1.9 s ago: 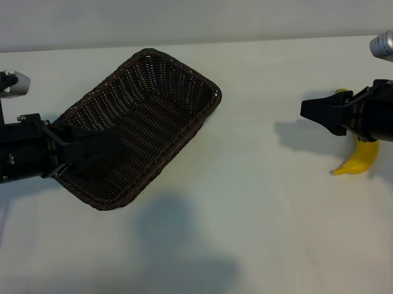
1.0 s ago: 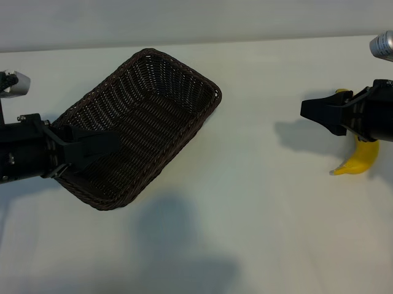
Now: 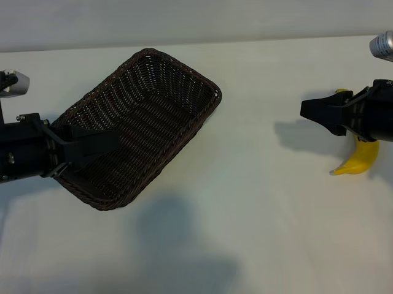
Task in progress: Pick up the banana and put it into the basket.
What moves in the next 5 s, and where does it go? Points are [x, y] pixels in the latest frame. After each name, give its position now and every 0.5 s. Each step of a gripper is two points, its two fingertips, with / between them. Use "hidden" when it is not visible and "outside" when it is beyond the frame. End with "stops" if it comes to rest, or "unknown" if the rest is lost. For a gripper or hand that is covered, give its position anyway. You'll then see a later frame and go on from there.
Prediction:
dark brown wicker basket: [129, 129] [129, 129] [129, 129] [129, 129] [129, 129] [129, 129] [131, 127] [133, 125] [135, 123] [146, 128] [165, 130]
robot's left gripper: [96, 139]/[115, 139] [98, 142]/[115, 139] [54, 174]/[78, 164] [23, 185]/[49, 170] [31, 189]/[56, 173] [49, 182]/[71, 165] [67, 181]/[87, 163] [80, 179]/[101, 163] [78, 176]/[98, 161] [84, 169]/[90, 165] [85, 163]/[91, 159]

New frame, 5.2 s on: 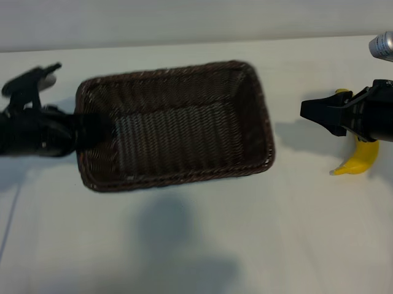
dark brown wicker basket: [176, 126] [184, 126] [193, 126] [202, 126] [201, 124] [198, 123] stops
robot's left gripper: [95, 137]/[101, 135] [108, 115]/[114, 113] [128, 132]/[133, 130] [131, 131]/[136, 129] [128, 135]/[134, 133] [124, 132]/[130, 130] [122, 133]/[135, 128] [119, 134]/[138, 126] [111, 121]/[132, 114] [100, 116]/[122, 112] [89, 129]/[112, 128]

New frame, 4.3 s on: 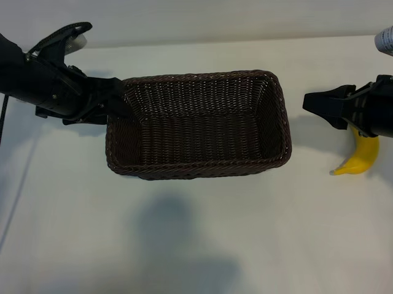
robot's left gripper: [106, 117]/[128, 111] [98, 122]/[120, 119] [52, 131]/[79, 131] outside/[32, 133] [3, 144]/[36, 145] [2, 188]/[35, 190] outside/[16, 251] outside outside outside outside

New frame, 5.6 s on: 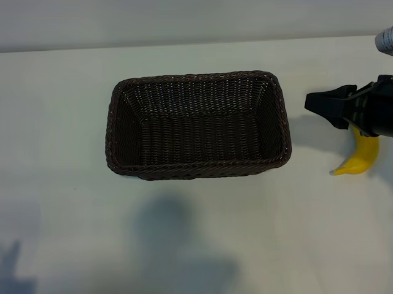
yellow banana: [361, 134] [361, 134] [361, 134] [361, 134] [361, 134] [361, 134] [361, 134] [361, 133] [361, 134] [364, 132] [372, 111]
robot's right gripper: [310, 102]/[329, 104] [310, 102]/[329, 104] [315, 84]/[336, 83] [340, 80]/[365, 76] [333, 88]/[357, 84] [348, 102]/[375, 97] [347, 120]/[373, 115] [351, 134]/[378, 129] [354, 136]/[378, 131] [358, 136]/[377, 132] [368, 107]/[389, 102]

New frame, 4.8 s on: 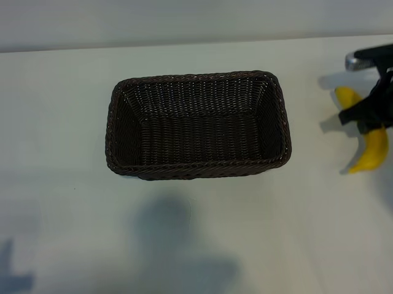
yellow banana: [368, 129] [373, 88] [324, 80] [250, 81] [210, 96] [197, 106] [191, 115] [189, 121] [190, 123] [194, 120] [197, 122]
robot's right gripper: [362, 130]/[382, 126] [372, 89]/outside [315, 79]/[335, 70] [241, 79]/[258, 65] [201, 99]/[214, 80] [205, 108]/[212, 86] [198, 113]/[201, 91] [188, 126]/[188, 105] [190, 126]/[190, 106] [196, 123]/[197, 104] [198, 126]/[199, 101]

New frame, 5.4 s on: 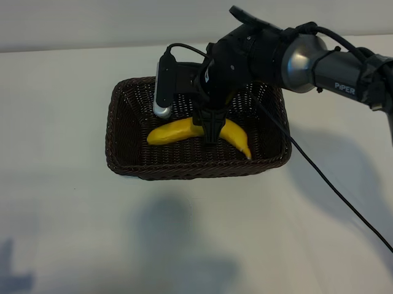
robot's right gripper: [199, 122]/[200, 97] [197, 97]/[200, 69] [207, 71]/[216, 43] [272, 49]/[291, 28] [334, 46]/[360, 34] [377, 54]/outside outside outside outside outside outside

